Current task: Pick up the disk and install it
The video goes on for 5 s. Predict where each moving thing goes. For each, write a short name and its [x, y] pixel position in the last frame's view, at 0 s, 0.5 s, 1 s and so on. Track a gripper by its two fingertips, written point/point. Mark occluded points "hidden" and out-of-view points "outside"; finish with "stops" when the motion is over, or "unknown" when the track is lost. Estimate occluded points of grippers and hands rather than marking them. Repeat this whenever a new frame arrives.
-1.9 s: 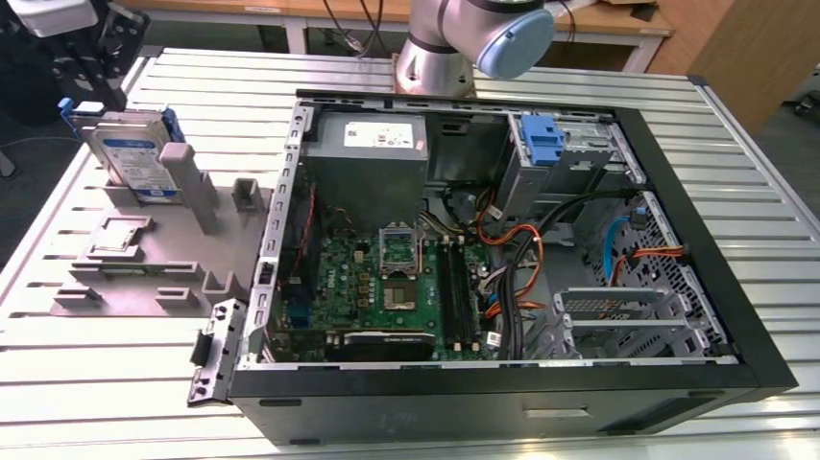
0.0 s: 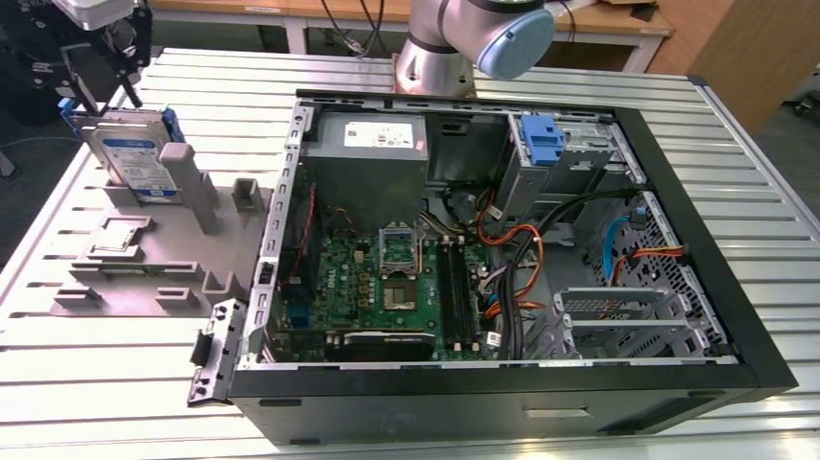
robot gripper: [97, 115]/[138, 106] [91, 115]/[135, 105] [85, 116]/[131, 104] [79, 117]/[127, 104] [77, 119]/[124, 105] [77, 122]/[123, 105] [77, 125]/[122, 103] [77, 126]/[120, 101] stops

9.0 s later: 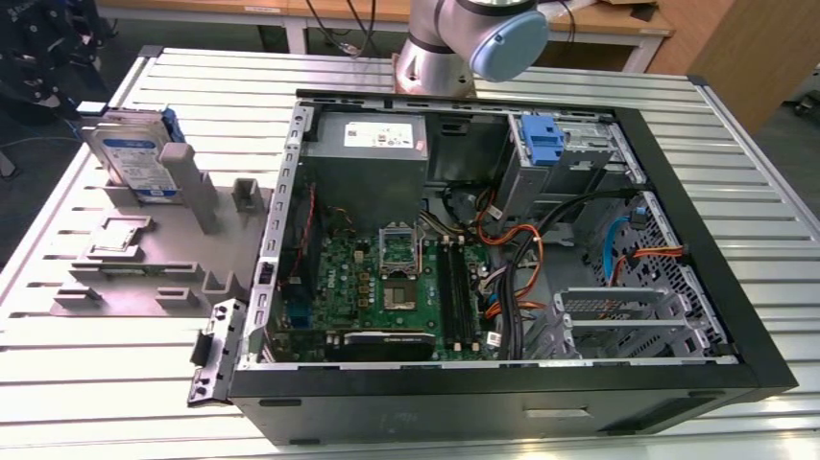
robot gripper: [81, 141]/[109, 98] [82, 141]/[109, 99] [83, 141]/[110, 99] [84, 142]/[110, 99] [85, 142]/[110, 100] [85, 141]/[108, 100] [85, 139]/[105, 102] [89, 134]/[102, 111] [93, 132]/[101, 118] [96, 134]/[102, 121] [99, 138]/[104, 125]

